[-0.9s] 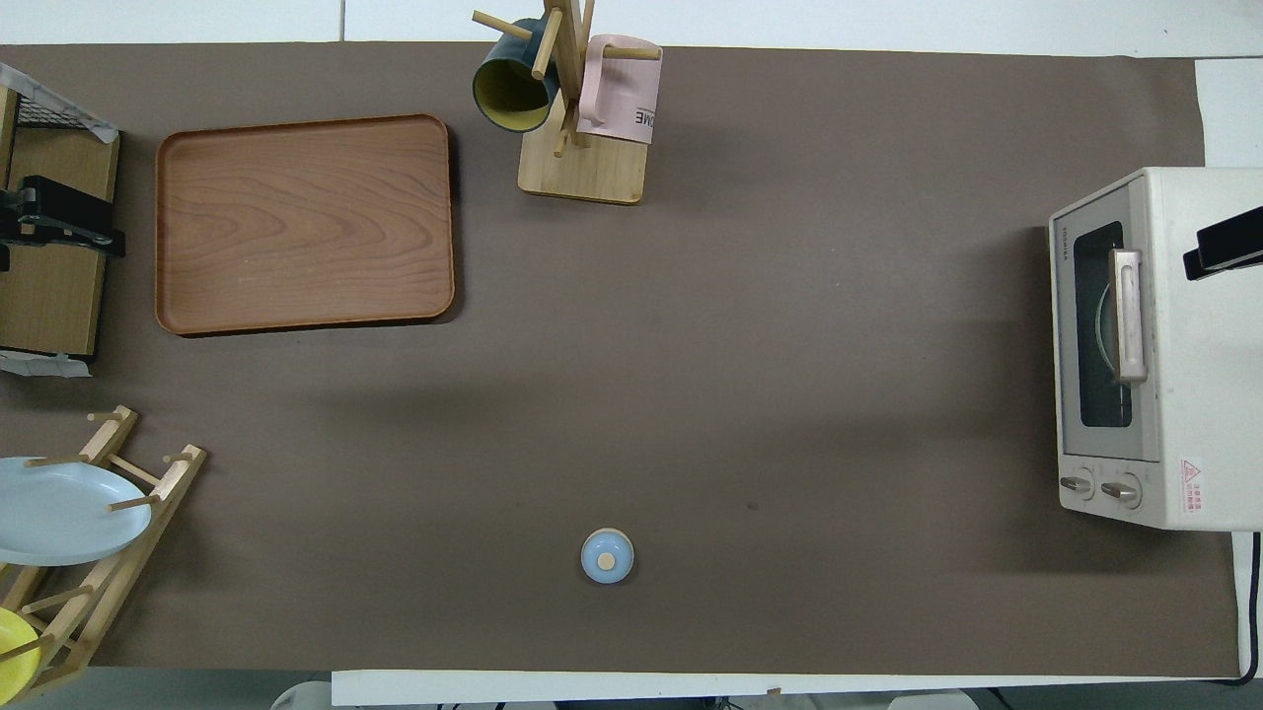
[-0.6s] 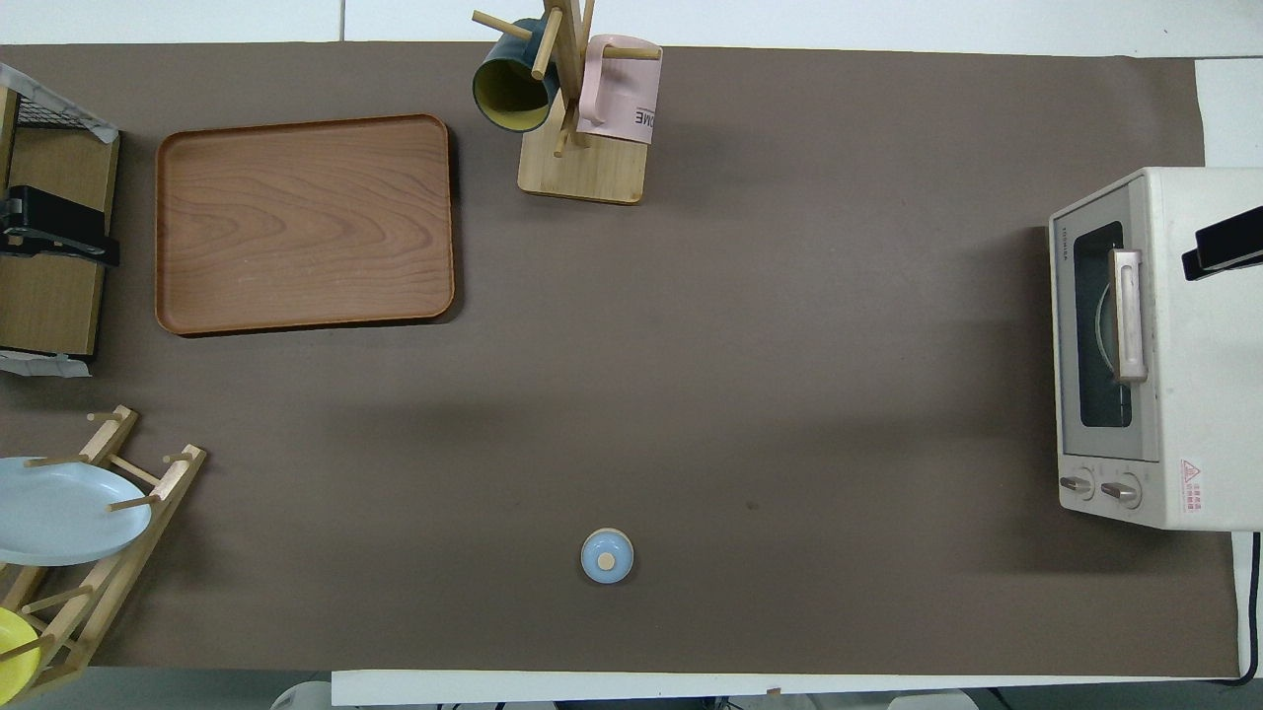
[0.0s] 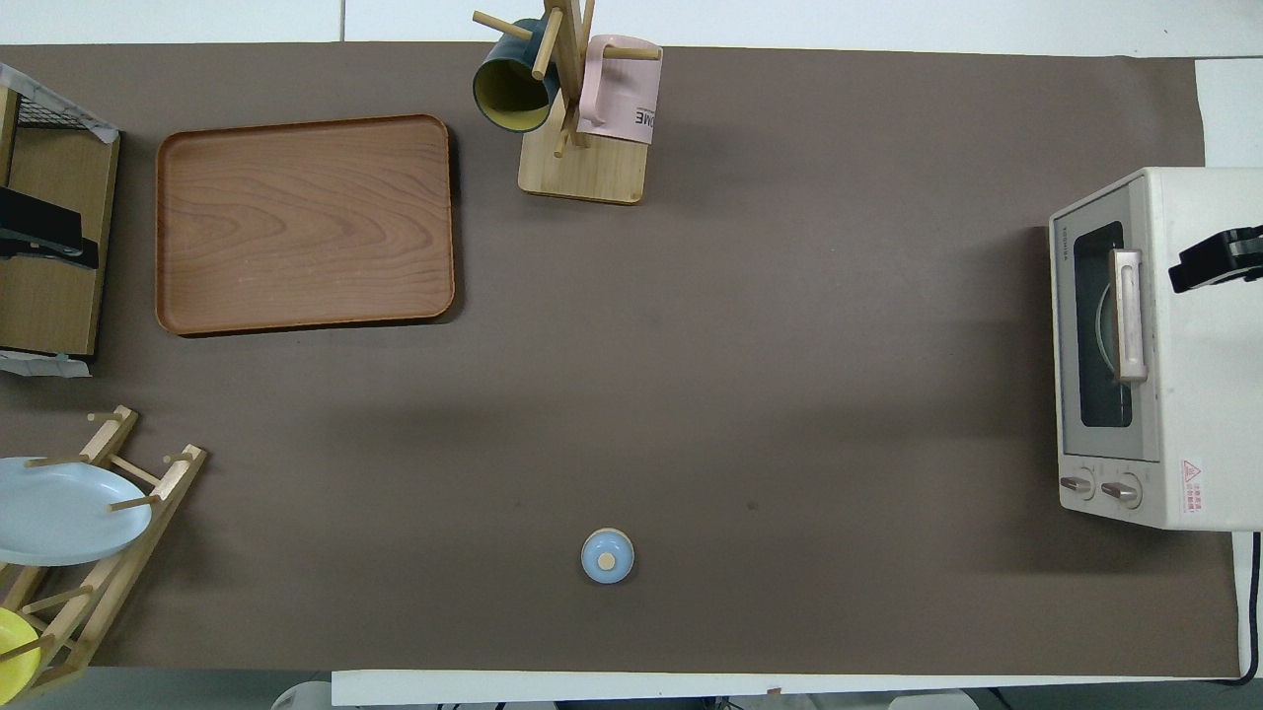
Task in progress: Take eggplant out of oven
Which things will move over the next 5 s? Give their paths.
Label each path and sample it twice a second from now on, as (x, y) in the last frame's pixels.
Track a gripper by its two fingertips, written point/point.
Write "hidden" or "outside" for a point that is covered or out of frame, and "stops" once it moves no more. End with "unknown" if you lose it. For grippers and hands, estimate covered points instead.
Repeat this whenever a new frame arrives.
toaster oven door: (1103, 319) (1103, 319) (1103, 319) (1088, 321) (1003, 334) stops
pale green plate: (1164, 327) hidden hidden hidden (1085, 329) (1085, 329) (1085, 329) hidden hidden (789, 321) (687, 342)
dark purple eggplant: hidden hidden hidden hidden (1111, 327) (1111, 327) hidden hidden hidden (827, 310) (719, 332)
robot's right gripper: (1239, 267)/(1173, 278) (1100, 288)/(1099, 289) (1124, 309)/(1123, 310) (1118, 321)/(1117, 321) (897, 308)/(896, 308) (877, 290)/(843, 286) (1004, 316)/(945, 312) (1035, 328)/(984, 332) (1022, 342)/(1007, 344) (865, 328)/(864, 328) (567, 363)/(565, 363)

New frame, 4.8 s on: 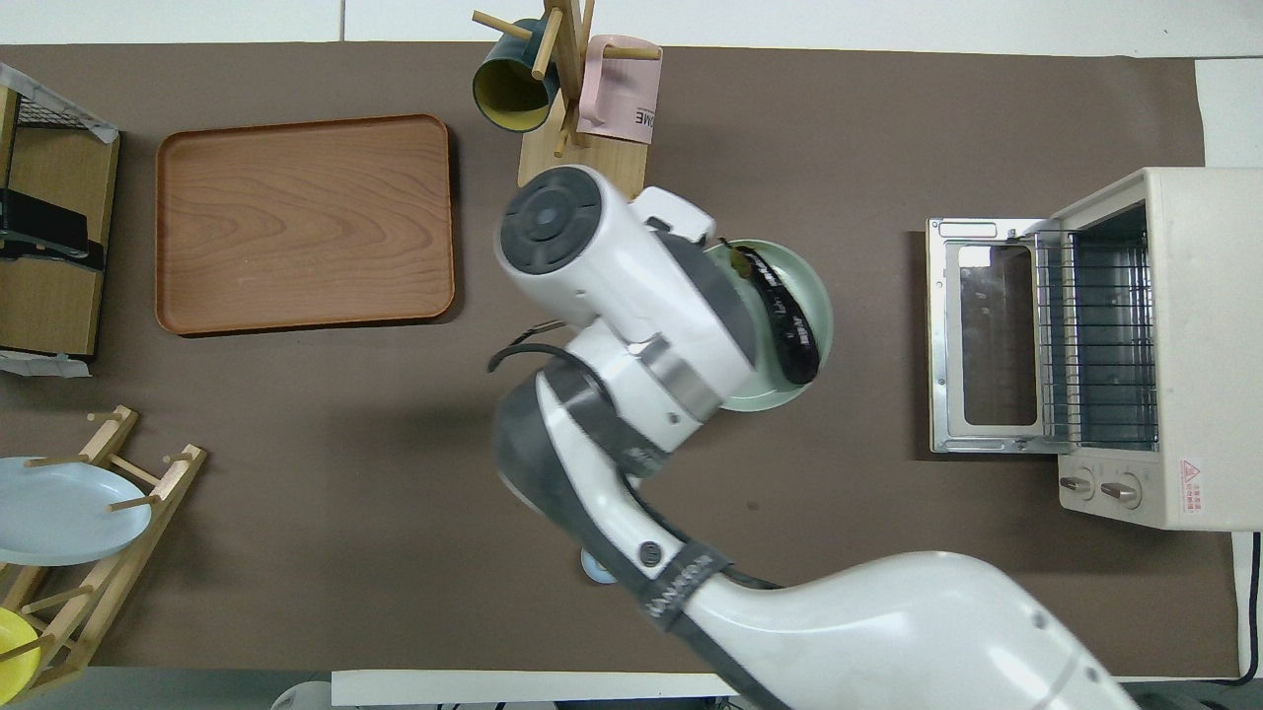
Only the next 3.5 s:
toaster oven door: (997, 335) (997, 335) (997, 335) (997, 335) (997, 335) (997, 335) (1038, 329) (1085, 321)
pale green plate: (746, 325) (599, 366) stops
dark purple eggplant: (782, 312) (625, 362) hidden (622, 363) (522, 305) (396, 247) (320, 217) (320, 217)
robot's left gripper: (89, 254)/outside (109, 265)/outside (366, 310)/(280, 327) (629, 347)/(561, 367) (602, 327)/(581, 334) (348, 206)/(325, 209) (264, 171)/(181, 184) (88, 244)/outside
robot's right gripper: (672, 344)/(671, 345) (530, 373)/(524, 373) (730, 254)/(653, 248) (887, 276)/(850, 278) (898, 328)/(893, 329) (921, 333)/(917, 334) (994, 311)/(988, 312) (1142, 302)/(1099, 310)

